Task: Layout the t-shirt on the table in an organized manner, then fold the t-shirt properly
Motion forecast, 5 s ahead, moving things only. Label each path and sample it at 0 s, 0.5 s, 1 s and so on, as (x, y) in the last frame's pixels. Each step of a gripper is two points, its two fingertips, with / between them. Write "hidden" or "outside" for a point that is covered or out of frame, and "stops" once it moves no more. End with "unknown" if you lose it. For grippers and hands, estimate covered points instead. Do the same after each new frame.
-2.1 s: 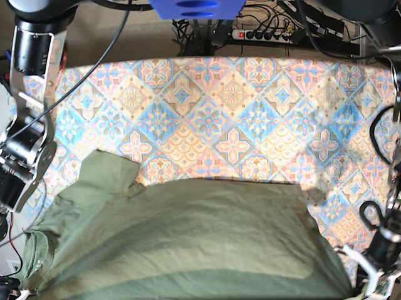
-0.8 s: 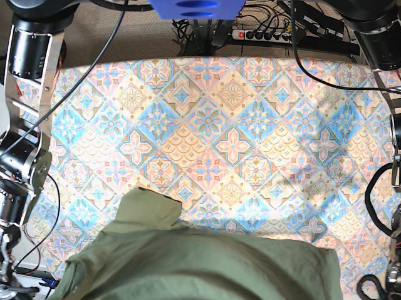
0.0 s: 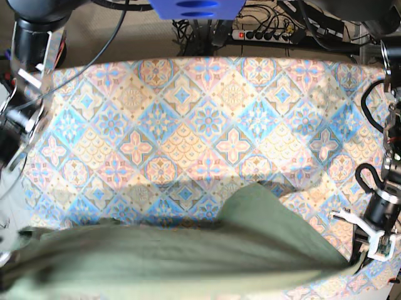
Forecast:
green t-shirt: (183, 253) (177, 196) (168, 173) (165, 161) (164, 146) (165, 143) stops
robot's left gripper: (356, 268)/(355, 268) (347, 214)/(346, 213) (329, 147)/(329, 146) (321, 140)/(320, 140) (318, 98)/(317, 97) (328, 99)/(318, 88) (341, 125)/(324, 113) (317, 171)/(298, 163) (282, 198)/(264, 194) (250, 180)/(241, 175) (258, 151)/(258, 151)
robot's right gripper: outside (5, 199)/(4, 200) (20, 150)/(20, 151) (26, 130)/(25, 130) (33, 93)/(32, 94) (35, 96)/(27, 101) (17, 96)/(8, 100) (52, 139)/(43, 143) (86, 146)/(77, 152) (92, 142)/(83, 147) (92, 139)/(83, 144)

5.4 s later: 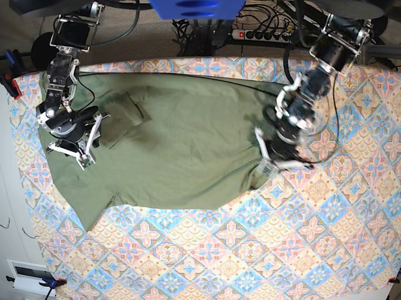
green t-shirt: (164, 141) (164, 141) (164, 141) (166, 142) (180, 144) (186, 147) stops
robot's left gripper: (273, 164)/(269, 161) (278, 200)/(265, 199) (260, 191)/(247, 189) (258, 181)/(257, 181) (311, 205)/(311, 205) (319, 202)/(315, 203) (329, 186)/(309, 186) (334, 118)/(313, 119) (330, 80)/(310, 80) (329, 79)/(311, 79) (339, 79)/(319, 77)
robot's right gripper: (94, 139)/(85, 144) (101, 139)/(92, 145) (100, 142)/(91, 148) (100, 142)/(91, 148) (101, 142)/(92, 148) (101, 142)/(92, 147) (87, 142)/(77, 148) (68, 120)/(59, 125) (66, 107)/(57, 112) (64, 95)/(56, 100) (60, 92)/(52, 97)

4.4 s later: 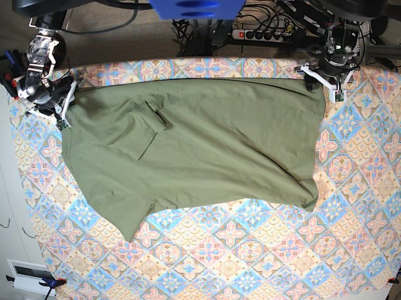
green t-shirt: (186, 147) (185, 147) (181, 142) (178, 139) stops
robot's left gripper: (327, 77)/(308, 78) (336, 80)/(317, 78) (344, 67)/(324, 64) (359, 75)/(339, 74) (342, 150)/(323, 149) (315, 189)/(296, 190) (308, 189)/(290, 192) (292, 186)/(278, 189) (261, 181)/(260, 181) (275, 178)/(274, 178) (287, 166)/(287, 165)
robot's right gripper: (66, 97)/(57, 101) (60, 95)/(52, 100) (54, 82)/(45, 87) (35, 92)/(26, 97) (35, 120)/(26, 125) (49, 135)/(39, 139) (52, 134)/(42, 138) (51, 133)/(41, 137) (49, 151)/(39, 155) (82, 174)/(73, 177) (91, 192)/(83, 194)

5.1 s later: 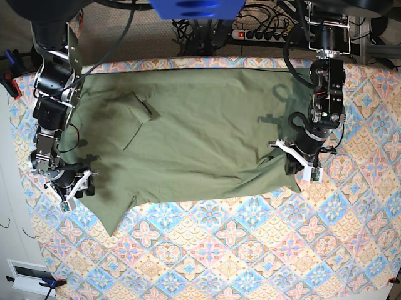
green t-shirt: (177, 137) (177, 136) (177, 136) (180, 133) stops
robot's left gripper: (287, 166)/(286, 166) (289, 162)/(288, 162) (289, 162)/(288, 162) (291, 163)/(290, 163) (308, 167)/(307, 167) (306, 167)/(306, 167) (306, 167)/(306, 167) (306, 167)/(306, 167) (306, 167)/(306, 167) (306, 168)/(305, 168) (307, 178)/(306, 178)
robot's right gripper: (91, 189)/(82, 191) (87, 185)/(69, 186) (93, 177)/(81, 178) (90, 164)/(89, 165) (82, 162)/(82, 163) (81, 162)/(73, 165) (79, 179)/(70, 182) (90, 175)/(75, 178) (90, 174)/(84, 176) (75, 194)/(74, 195) (68, 195)/(67, 195)

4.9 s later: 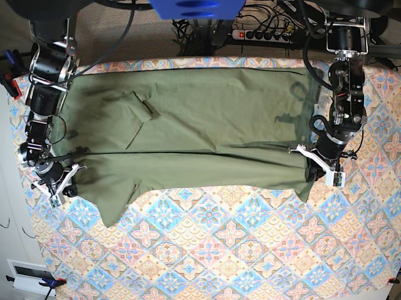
green t-shirt: (182, 133) (182, 125) (182, 118) (179, 115) (177, 112) stops
robot's left gripper: (307, 174)/(306, 174) (306, 178)/(306, 178) (312, 144)/(312, 144) (310, 124)/(309, 124) (302, 109)/(296, 107) (328, 120)/(317, 119) (327, 116)/(316, 116) stops
robot's right gripper: (74, 189)/(73, 189) (41, 178)/(40, 179) (42, 144)/(41, 145) (46, 129)/(45, 129) (53, 116)/(48, 118) (48, 133)/(38, 137) (73, 127)/(65, 133) (76, 158)/(68, 163) (86, 147)/(75, 151) (90, 146)/(75, 152) (94, 150)/(87, 152)

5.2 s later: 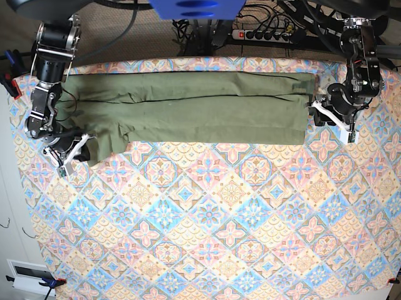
green t-shirt: (176, 109) (176, 108) (177, 107) (177, 107) (177, 107) (177, 107) (177, 107) (178, 107) (192, 109) (213, 111) (200, 111)
robot's left gripper: (324, 117)/(313, 117) (323, 118)/(313, 117) (323, 118)/(313, 117) (325, 118)/(314, 118) (326, 114)/(308, 110) (314, 100)/(299, 100) (298, 105)/(283, 105) (282, 106)/(276, 106) (330, 120)/(329, 121) (342, 129)/(341, 129) (268, 118)/(267, 118)
robot's right gripper: (88, 150)/(88, 150) (64, 140)/(64, 140) (60, 110)/(57, 111) (56, 116)/(43, 123) (87, 115)/(74, 123) (87, 114)/(75, 123) (87, 114)/(75, 123) (87, 114)/(74, 123) (87, 114)/(75, 123) (92, 113)/(80, 122) (80, 116)/(67, 124)

